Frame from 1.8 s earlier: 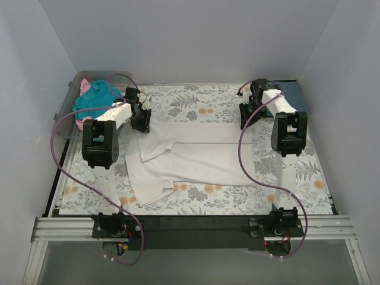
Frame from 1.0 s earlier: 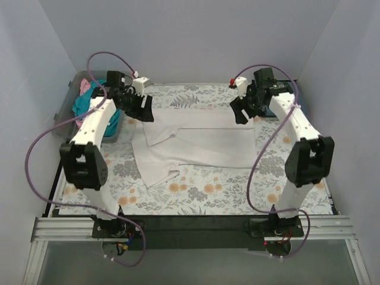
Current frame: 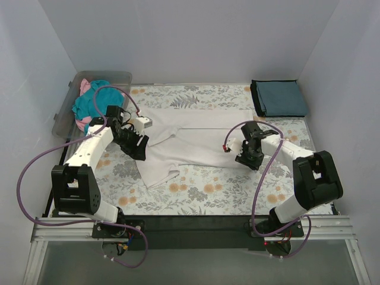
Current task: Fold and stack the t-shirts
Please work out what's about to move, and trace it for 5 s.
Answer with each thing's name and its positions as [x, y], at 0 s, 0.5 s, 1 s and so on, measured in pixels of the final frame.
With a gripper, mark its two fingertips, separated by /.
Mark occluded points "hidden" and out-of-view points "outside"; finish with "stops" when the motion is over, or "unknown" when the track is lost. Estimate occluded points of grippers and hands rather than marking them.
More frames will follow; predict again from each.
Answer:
white t-shirt: [191, 141] [191, 141] [191, 141] [190, 142] [190, 145] [191, 141] [193, 137] [194, 133] [194, 131] stops
robot's left gripper: [138, 153]/[145, 159] [141, 168]/[146, 175] [144, 169]/[147, 174] [144, 174]/[145, 175] [143, 169]/[143, 170] [143, 143]/[144, 144] [146, 130]/[147, 130] [146, 126]/[147, 127] [147, 124]/[147, 124] [147, 124]/[148, 125] [148, 119]/[148, 120]
robot's right gripper: [253, 169]/[255, 164] [255, 168]/[256, 166] [256, 166]/[256, 166] [256, 166]/[256, 166] [258, 164]/[258, 164] [258, 142]/[258, 142] [254, 128]/[254, 128] [253, 125]/[253, 125] [253, 125]/[253, 125] stops

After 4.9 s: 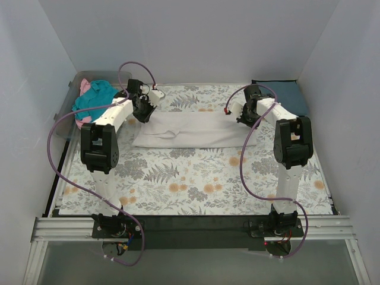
robot's left gripper: [148, 121]/[148, 122] [148, 123]/[149, 123] [143, 117]/[150, 121] [138, 131]/[147, 134] [141, 129]/[149, 130] [146, 127]/[154, 129] [146, 124]/[155, 127] [150, 126]/[151, 126] [147, 128]/[148, 128] [143, 131]/[144, 132] [146, 119]/[147, 119]
robot's right gripper: [253, 128]/[253, 128] [254, 127]/[254, 127] [254, 129]/[258, 123] [257, 130]/[262, 129] [254, 122]/[259, 120] [247, 127]/[252, 123] [250, 127]/[254, 122] [251, 125]/[251, 125] [255, 125]/[255, 125] [257, 138]/[257, 138] [255, 127]/[255, 127]

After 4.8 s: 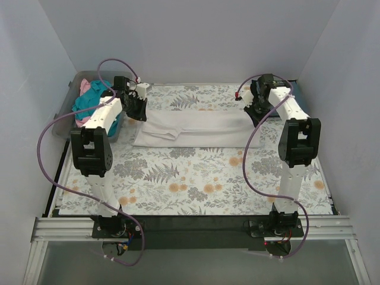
white t-shirt: [197, 129] [197, 129] [197, 129] [197, 129] [198, 132] [200, 137] stops
robot's left gripper: [146, 120]/[146, 120] [147, 121]/[148, 121] [142, 121]/[148, 123] [139, 142]/[143, 143] [138, 147]/[140, 147] [141, 131]/[147, 132] [147, 139]/[153, 138] [148, 144]/[153, 142] [150, 141]/[152, 140] [154, 121]/[155, 121] [156, 123]/[160, 122]
robot's right gripper: [256, 127]/[256, 127] [255, 126]/[255, 126] [254, 126]/[256, 124] [248, 139]/[250, 138] [252, 148]/[254, 147] [239, 128]/[242, 126] [196, 131]/[198, 130] [198, 144]/[199, 142] [199, 146]/[201, 144] [204, 148]/[206, 147] [209, 146]/[210, 145]

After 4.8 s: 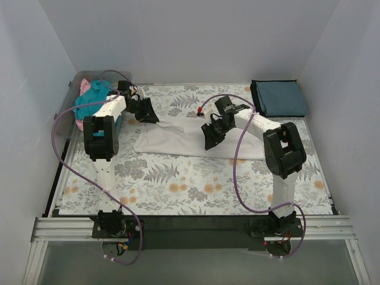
white t-shirt: [200, 137] [200, 137] [200, 137] [202, 148] [204, 150] [201, 142] [193, 144] [188, 147] [188, 147] [190, 139] [192, 131]
robot's left gripper: [156, 122]/[159, 121] [159, 126]/[162, 125] [181, 129]/[184, 129] [172, 131]/[178, 131] [158, 139]/[164, 139] [165, 117]/[169, 118] [167, 98]/[176, 99] [170, 117]/[176, 117] [172, 128]/[175, 128] [174, 137]/[176, 136] [176, 123]/[178, 122]
robot's right gripper: [206, 149]/[207, 147] [221, 139]/[222, 138] [239, 136]/[240, 135] [243, 149]/[244, 148] [237, 167]/[238, 165] [240, 160]/[241, 157] [228, 167]/[229, 165] [201, 189]/[201, 188] [201, 128]/[202, 127] [198, 134]/[198, 134] [200, 121]/[201, 121]

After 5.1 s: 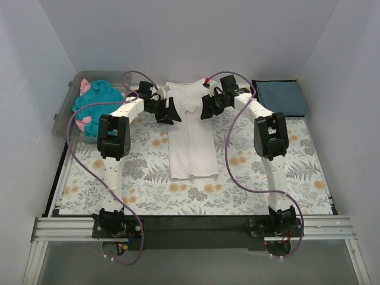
white t-shirt: [191, 131] [191, 131] [191, 131] [191, 131] [191, 131] [190, 133] [188, 137] [188, 130] [187, 124] stops
robot's left gripper: [174, 123]/[181, 120] [153, 106]/[167, 120] [168, 177]/[170, 191] [172, 172]/[174, 184] [174, 173]/[175, 181] [172, 181]/[173, 183] [170, 179]/[170, 180] [169, 137]/[169, 138] [167, 125]/[167, 126] [160, 111]/[167, 122] [165, 119]/[168, 122]
robot's right gripper: [201, 118]/[207, 115] [219, 115]/[228, 96] [219, 182]/[216, 169] [215, 180]/[213, 170] [212, 178]/[210, 174] [211, 180]/[211, 180] [209, 176]/[209, 176] [206, 139]/[206, 139] [203, 124]/[203, 124] [202, 120]/[203, 110] [200, 124]/[201, 121]

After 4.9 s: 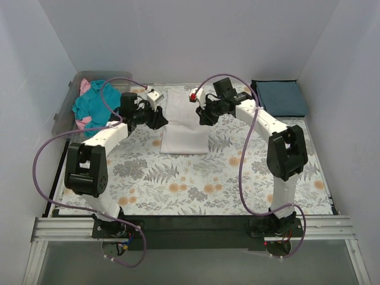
white t-shirt: [186, 122] [186, 121] [186, 121] [186, 121] [186, 120] [186, 121] [184, 132] [182, 161] [181, 159] [184, 171] [186, 180]
robot's left gripper: [165, 119]/[168, 122] [168, 128]/[170, 129] [161, 129]/[167, 136] [163, 145]/[165, 157] [167, 142]/[167, 149] [165, 149]/[165, 150] [162, 156]/[162, 157] [163, 166]/[162, 167] [159, 145]/[159, 146] [162, 161]/[162, 163] [168, 155]/[168, 164]
robot's right gripper: [200, 124]/[201, 121] [199, 141]/[200, 139] [202, 139]/[204, 131] [205, 156]/[205, 146] [204, 155]/[204, 146] [204, 150]/[204, 150] [206, 151]/[206, 151] [206, 162]/[206, 162] [199, 141]/[199, 141] [203, 158]/[203, 158] [199, 150]/[199, 147]

